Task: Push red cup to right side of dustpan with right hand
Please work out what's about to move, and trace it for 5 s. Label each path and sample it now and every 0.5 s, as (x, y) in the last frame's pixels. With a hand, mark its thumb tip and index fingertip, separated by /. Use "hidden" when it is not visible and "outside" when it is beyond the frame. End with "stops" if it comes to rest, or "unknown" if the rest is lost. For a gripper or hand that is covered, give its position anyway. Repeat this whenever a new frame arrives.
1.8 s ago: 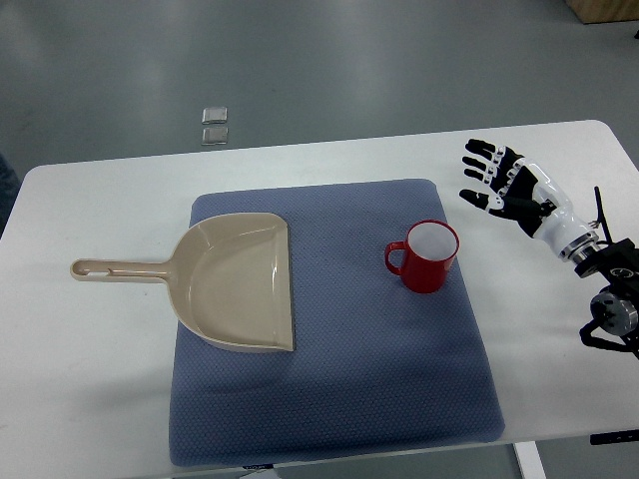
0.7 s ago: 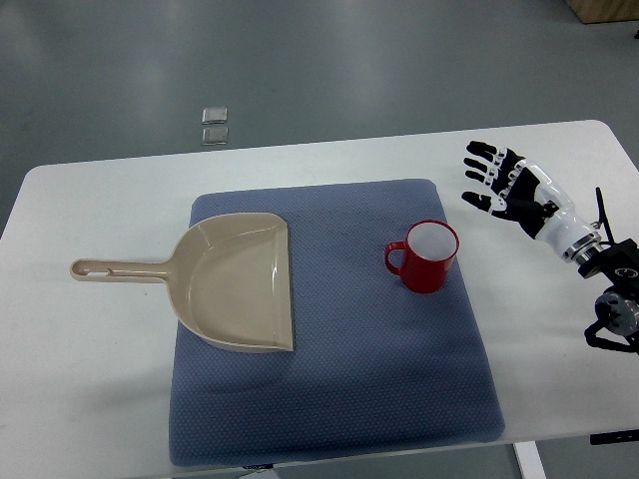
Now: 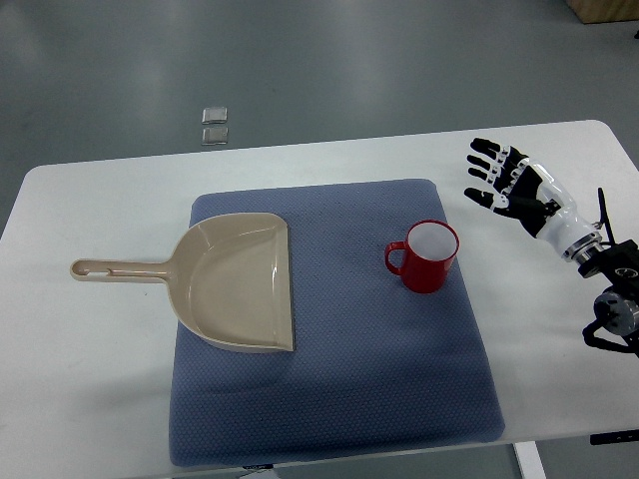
right robot hand: (465, 192)/(471, 144) (458, 205)/(460, 155) (464, 234)/(460, 181) (447, 259)/(437, 206) (450, 256)/(440, 201) (453, 253)/(442, 196) (450, 260)/(438, 203) (444, 271)/(432, 214) (440, 271)/(429, 213) (434, 270)/(424, 212) (422, 272)/(414, 213)

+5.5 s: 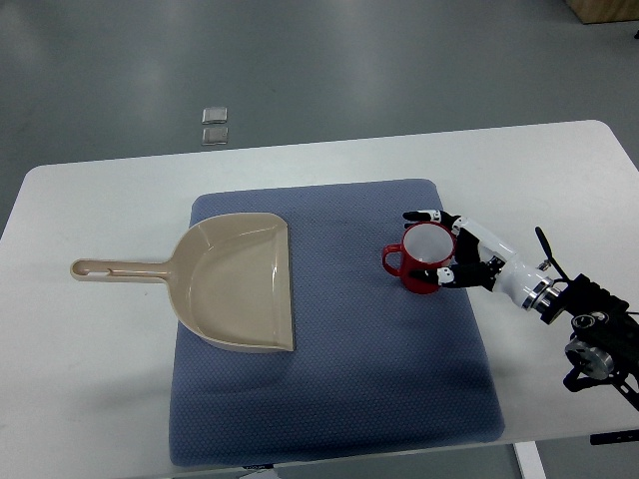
red cup: (423, 257) (421, 259) (416, 261) (401, 268) (385, 274) (372, 278) (358, 282) (343, 288) (333, 296) (325, 301) (320, 303)
right robot hand: (409, 273)/(403, 215) (407, 275)/(402, 217) (401, 278)/(395, 220) (383, 285)/(378, 228) (365, 293)/(361, 235) (351, 296)/(348, 238) (337, 299)/(334, 241) (326, 306)/(321, 246) (314, 315)/(309, 255) (306, 321)/(301, 261) (304, 324)/(298, 263)

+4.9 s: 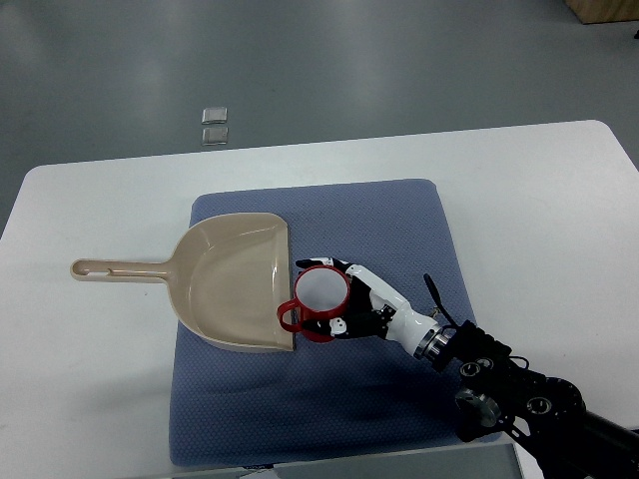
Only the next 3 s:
right robot hand: (302, 324)/(297, 263) (313, 324)/(306, 263) (325, 324)/(315, 262) (343, 313)/(332, 250) (369, 284)/(361, 223) (391, 249)/(392, 191) (410, 209)/(423, 155)

